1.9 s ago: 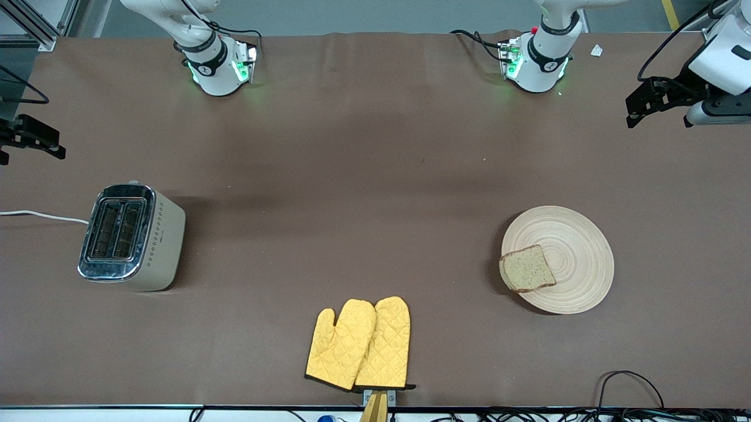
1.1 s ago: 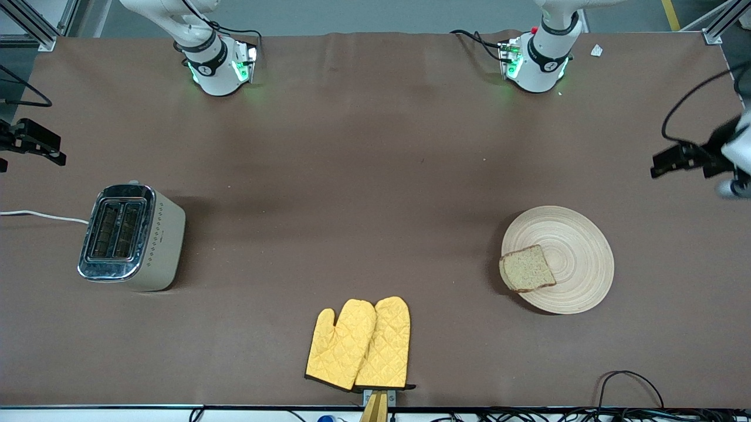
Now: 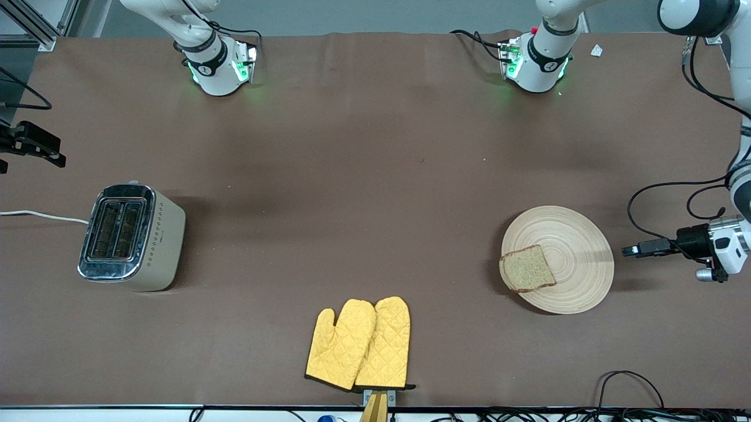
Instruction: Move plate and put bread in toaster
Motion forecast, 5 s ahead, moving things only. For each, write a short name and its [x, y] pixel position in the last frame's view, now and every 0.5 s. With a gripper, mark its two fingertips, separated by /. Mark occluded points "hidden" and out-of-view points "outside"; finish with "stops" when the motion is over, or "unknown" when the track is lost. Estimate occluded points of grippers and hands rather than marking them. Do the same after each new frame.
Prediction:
round wooden plate: [557, 259] [557, 259] [557, 259] [516, 258] [472, 257] [421, 252] [362, 242] [351, 240] stops
slice of bread: [527, 268] [527, 268] [527, 268] [483, 266] [435, 264] [384, 258] [327, 249] [317, 247] stops
robot's left gripper: [624, 253]/[635, 255] [607, 261]/[612, 262] [602, 263]/[603, 263] [595, 266]/[595, 266] [536, 274]/[536, 275] [460, 266]/[461, 267] [402, 252]/[403, 253] [391, 249]/[393, 250] [421, 272]/[432, 276] [496, 270]/[518, 272] [556, 228]/[595, 228]
robot's right gripper: [8, 169]/[62, 163] [1, 167]/[54, 163] [2, 167]/[55, 162] [2, 167]/[55, 163] [18, 177]/[67, 171] [104, 212]/[145, 202] [184, 241]/[219, 236] [236, 254]/[267, 250] [272, 251]/[300, 249] [282, 253]/[300, 251] [292, 251]/[303, 250]

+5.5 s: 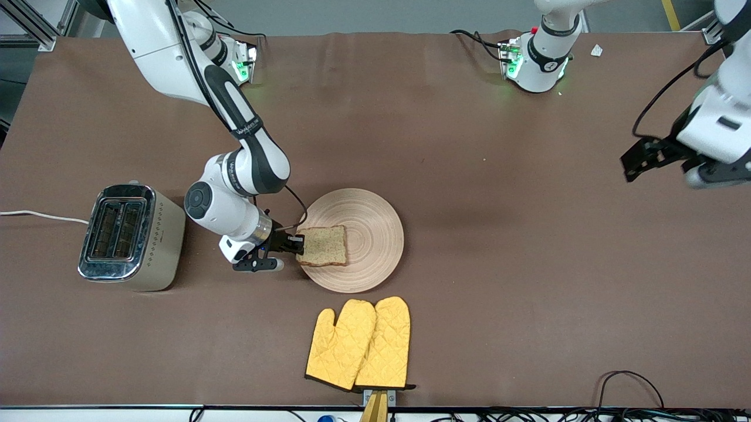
slice of bread: [322, 246] [268, 235] [214, 223] [162, 217] [114, 215] [95, 222] [99, 227] [108, 230] [116, 231] stops
robot's left gripper: [630, 176]/[683, 170] [669, 135]/[725, 130] [664, 131]/[719, 127] stops
robot's right gripper: [299, 251]/[301, 251] [309, 245]/[311, 244] [224, 229]/[227, 229] [126, 214]/[129, 214] [83, 215]/[86, 215] [59, 220]/[63, 221] [68, 227]/[72, 228] [80, 232]/[84, 232] [92, 236]/[117, 238] [54, 236]/[98, 242] outside/[40, 166]

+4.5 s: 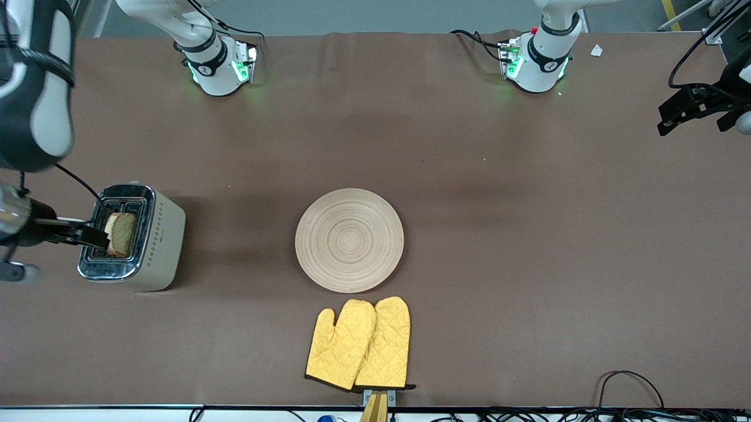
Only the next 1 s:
robot's right gripper: [59, 238]/[103, 244] outside/[44, 172] outside/[18, 93]

